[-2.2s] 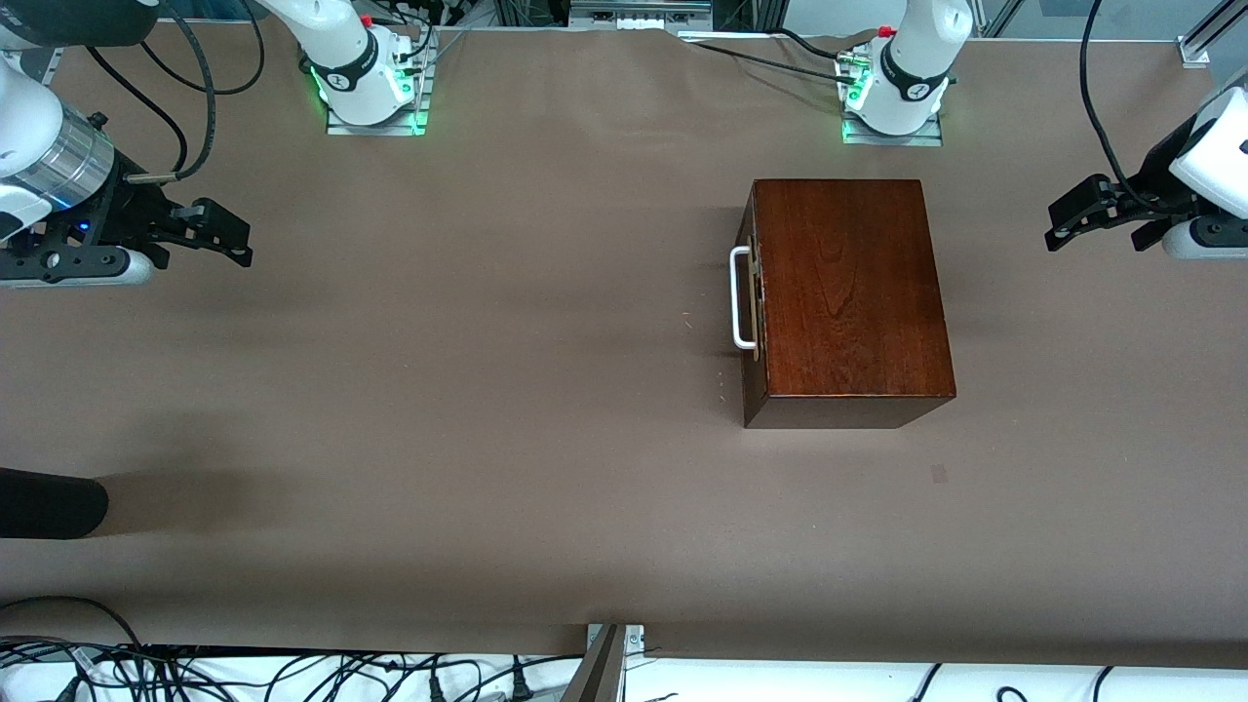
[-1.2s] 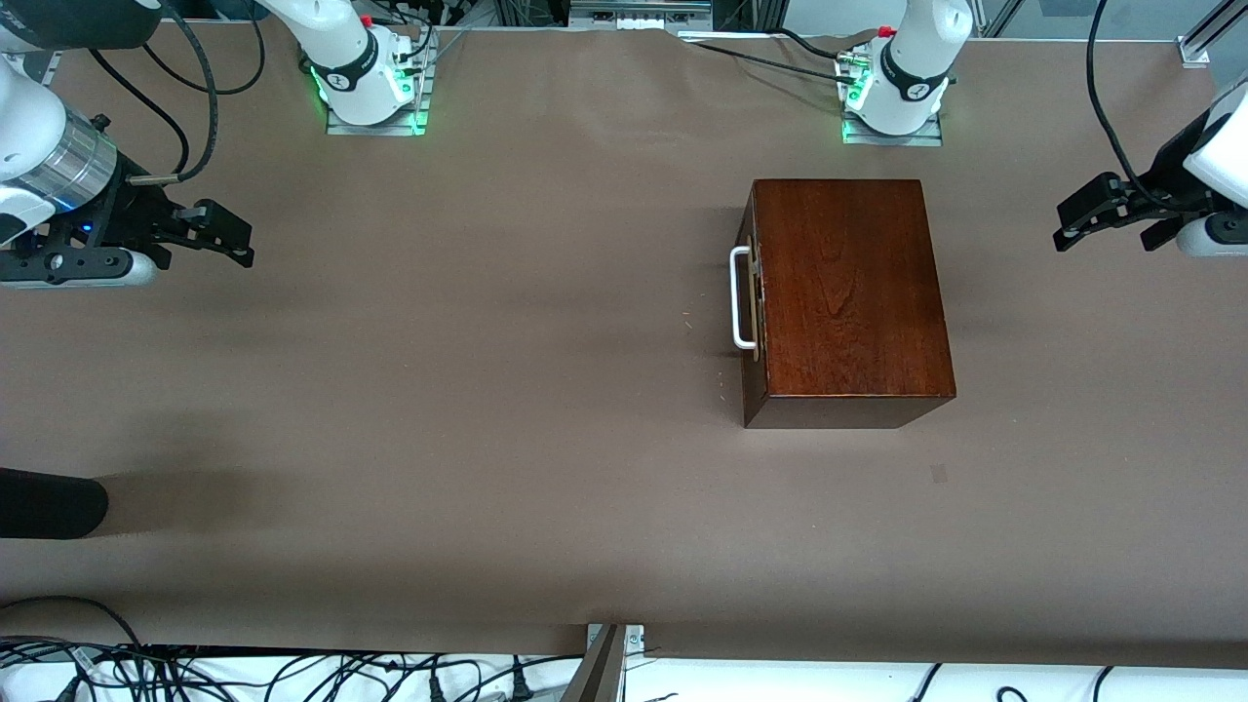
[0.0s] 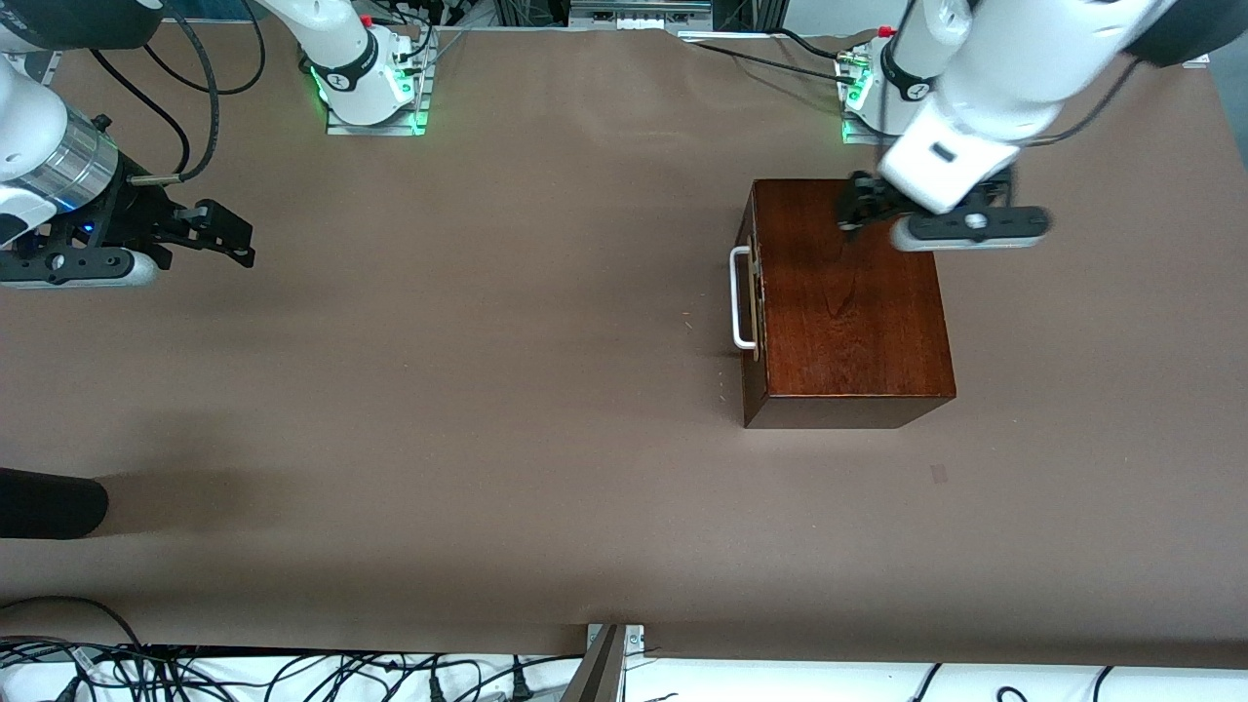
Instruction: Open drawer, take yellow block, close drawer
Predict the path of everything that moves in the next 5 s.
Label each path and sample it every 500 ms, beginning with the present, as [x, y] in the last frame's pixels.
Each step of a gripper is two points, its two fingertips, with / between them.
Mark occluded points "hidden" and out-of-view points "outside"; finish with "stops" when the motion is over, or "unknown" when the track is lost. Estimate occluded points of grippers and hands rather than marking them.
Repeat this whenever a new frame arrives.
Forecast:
wooden drawer with white handle: [831, 298] [831, 298] [831, 298] [831, 298] [831, 298] [823, 298] [814, 298] [803, 298] [786, 298] [773, 298] [763, 298]
robot's left gripper: [850, 237]/[926, 235] [719, 279]/[785, 274] [664, 305]/[723, 300] [675, 309]/[731, 303] [684, 305]/[739, 299] [683, 304]/[736, 295] [675, 309]/[728, 299] [651, 309]/[703, 298] [633, 309]/[686, 298] [618, 307]/[671, 297] [606, 307]/[659, 297]

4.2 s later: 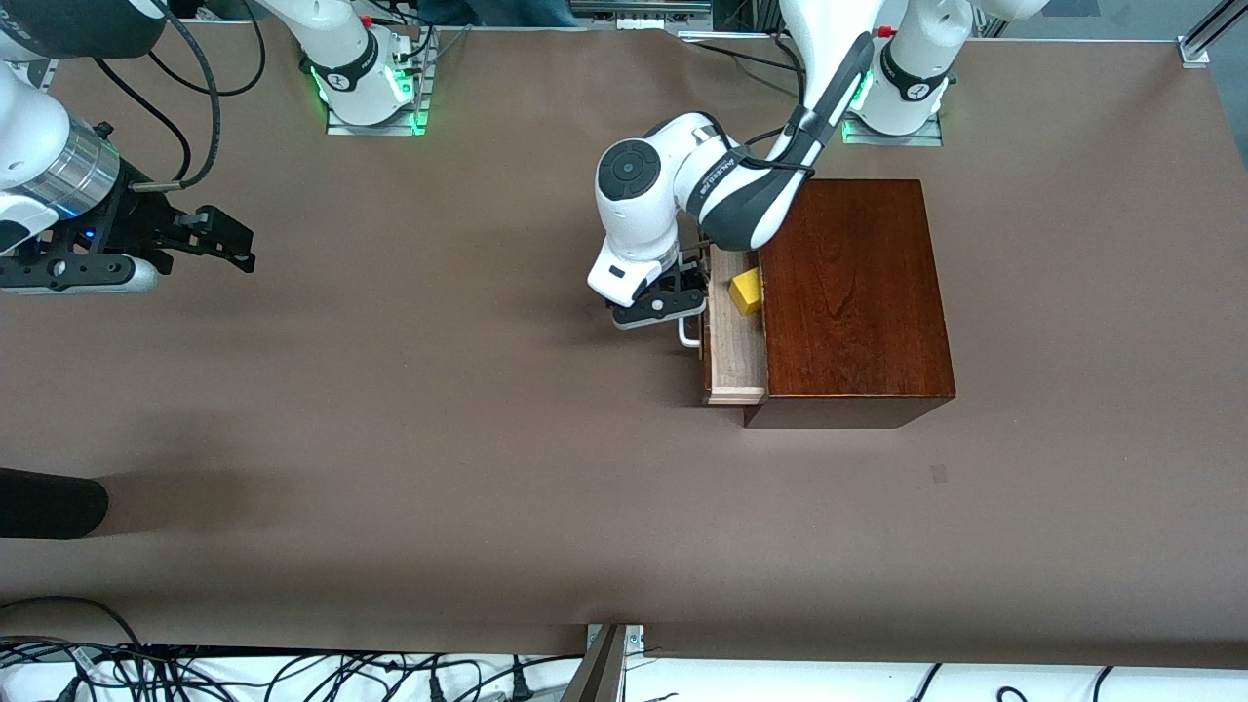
wooden drawer with white handle: [780, 298] [770, 298] [759, 298] [748, 298] stops
yellow block: [751, 291] [740, 290] [730, 289] [718, 289] stops
robot's left gripper: [629, 309]/[682, 298] [615, 307]/[668, 297] [602, 307]/[655, 297] [595, 306]/[649, 296] [591, 303]/[645, 293] [601, 295]/[654, 284] [605, 269]/[663, 257] [710, 264]/[778, 248] [882, 245]/[960, 236] [1022, 244]/[1101, 244] [1039, 242]/[1117, 241]
robot's right gripper: [173, 267]/[249, 266] [174, 268]/[249, 267] [172, 261]/[247, 261] [161, 264]/[237, 260] [144, 262]/[221, 256] [124, 257]/[203, 251] [123, 256]/[202, 251] [127, 258]/[205, 252] [138, 258]/[216, 251] [170, 257]/[246, 246] [255, 241]/[329, 234]

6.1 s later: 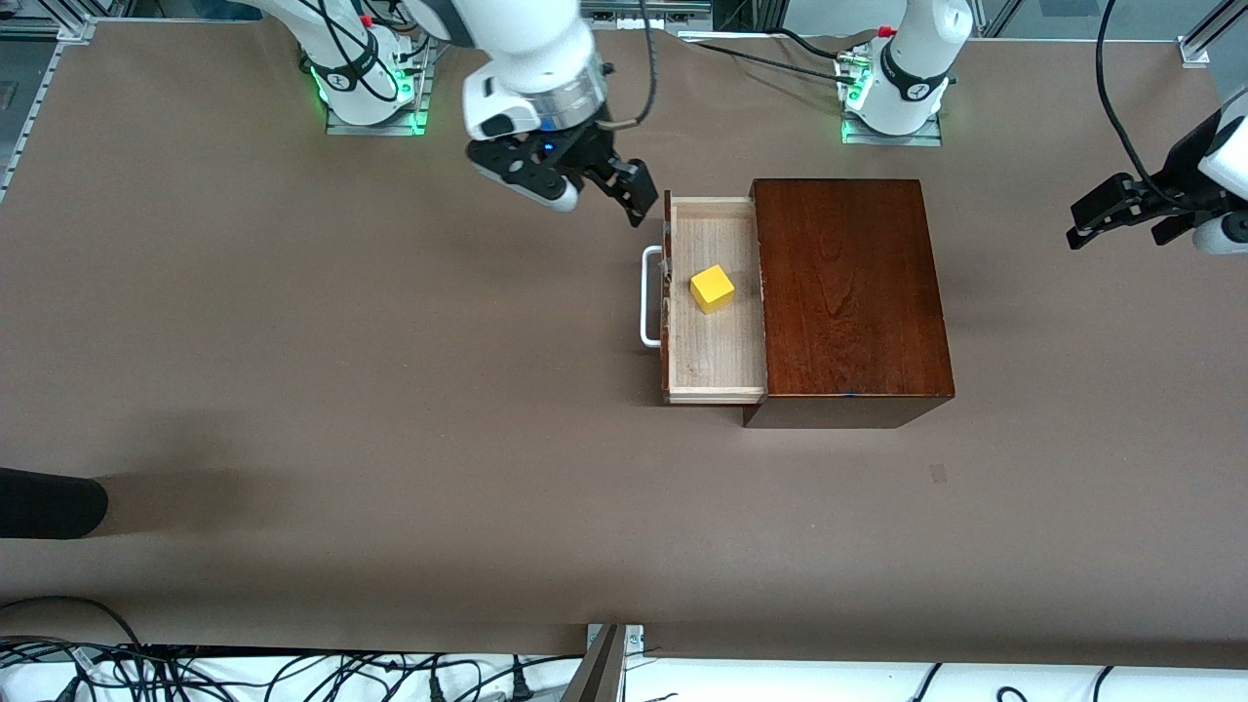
robot's right gripper: [578, 194]/[634, 221] [650, 203]/[683, 250] [685, 219]/[706, 270] [699, 233]/[714, 285] [703, 244]/[717, 294] [705, 250]/[719, 299] [707, 252]/[722, 300] [703, 255]/[718, 302] [700, 261]/[716, 307] [704, 262]/[720, 306] [707, 273]/[720, 299]

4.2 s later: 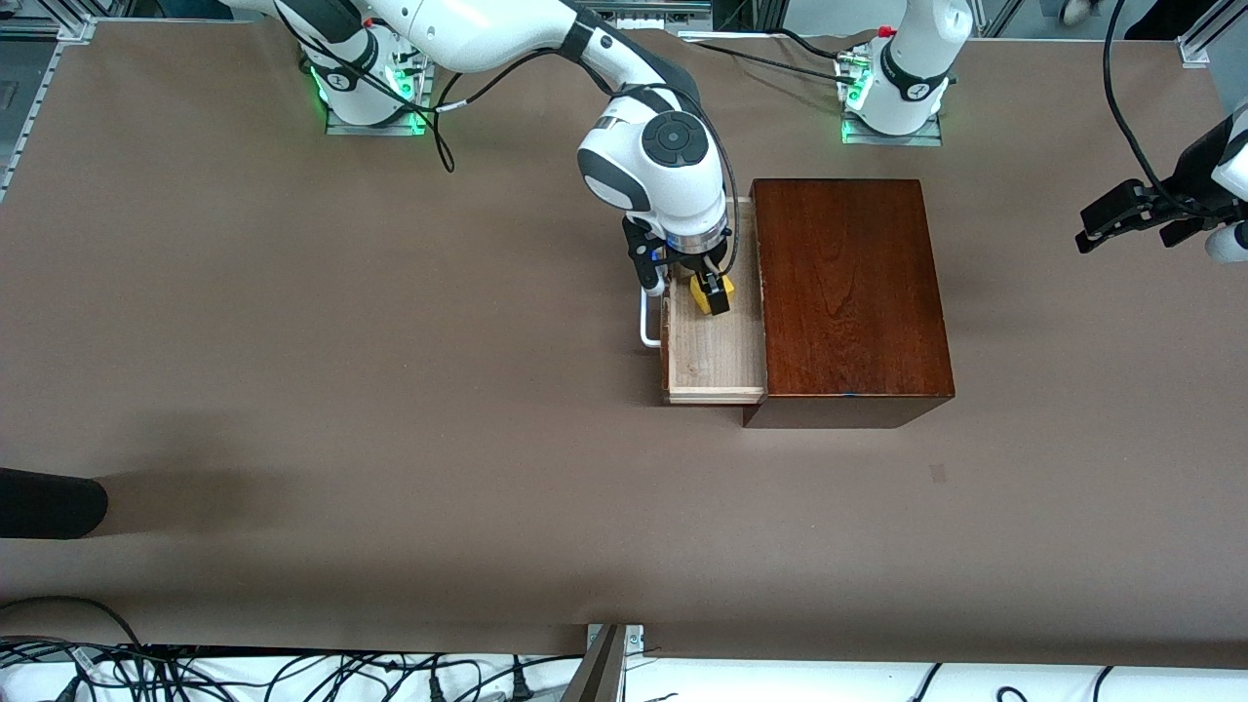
yellow block: [712, 289] [710, 288] [708, 287] [697, 288] [657, 286] [554, 269] [452, 252] [394, 264] [351, 287] [309, 310] [315, 333]
robot's left gripper: [1081, 248]/[1159, 242] [1081, 248]/[1159, 242] [1080, 248]/[1158, 242] [1079, 248]/[1158, 242] [1076, 248]/[1154, 243] [1057, 246]/[1135, 244] [1019, 257]/[1095, 258] [990, 265]/[1066, 269] [922, 261]/[997, 264] [863, 276]/[936, 275] [762, 282]/[830, 273]
robot's right gripper: [701, 262]/[717, 307] [705, 265]/[721, 304] [707, 273]/[721, 299] [704, 277]/[718, 302] [678, 268]/[695, 297] [575, 235]/[609, 256] [425, 236]/[471, 240] [311, 246]/[359, 239] [227, 271]/[270, 259] [261, 309]/[298, 299] [303, 335]/[336, 328]

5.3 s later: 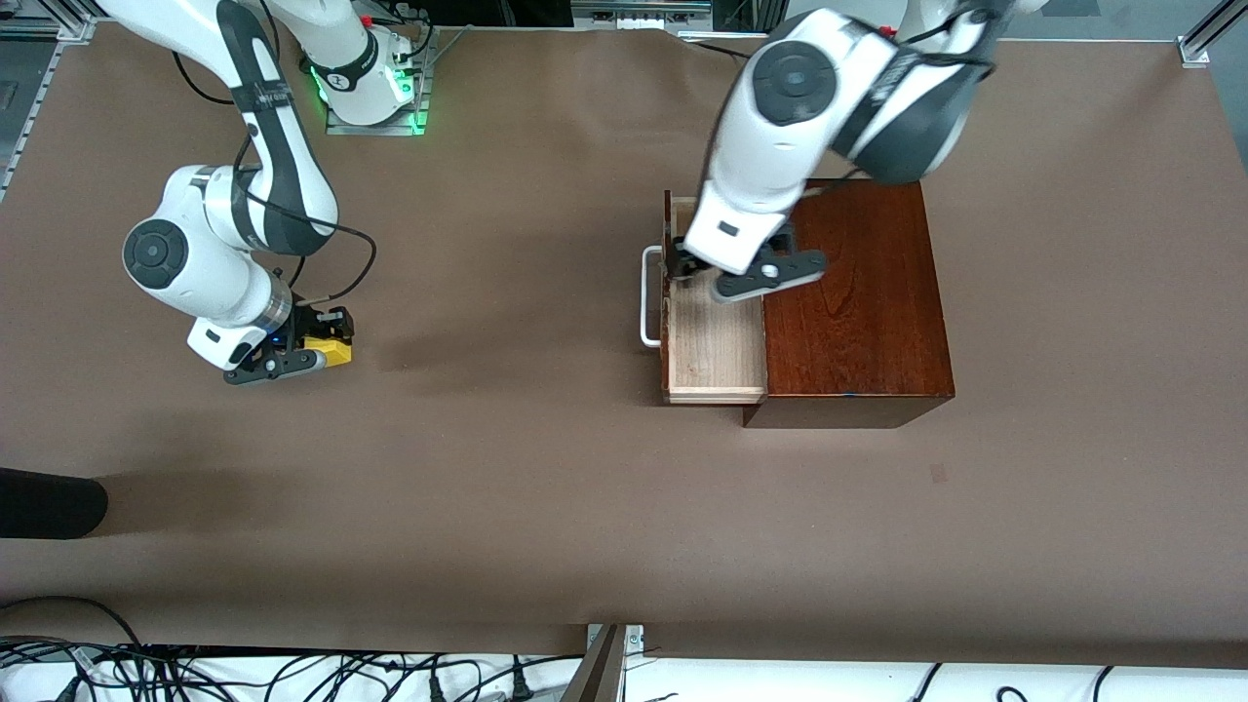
wooden drawer with white handle: [743, 298] [743, 298] [743, 298] [743, 298] [743, 298] [762, 298] [790, 298] [818, 298] stops
robot's left gripper: [687, 281]/[749, 265] [603, 274]/[653, 244] [579, 273]/[626, 242] [590, 282]/[609, 269] [625, 306]/[625, 306] [648, 322]/[649, 321] [668, 325]/[668, 325] [725, 341]/[725, 340] [739, 343]/[739, 342] [746, 341]/[746, 340] [746, 313]/[773, 294]
robot's right gripper: [314, 346]/[345, 339] [321, 358]/[351, 351] [333, 357]/[362, 352] [324, 355]/[358, 351] [311, 364]/[360, 358] [296, 359]/[346, 352] [219, 328]/[282, 317] [172, 306]/[243, 294] [170, 300]/[241, 288] [187, 275]/[256, 267] [182, 268]/[252, 260]

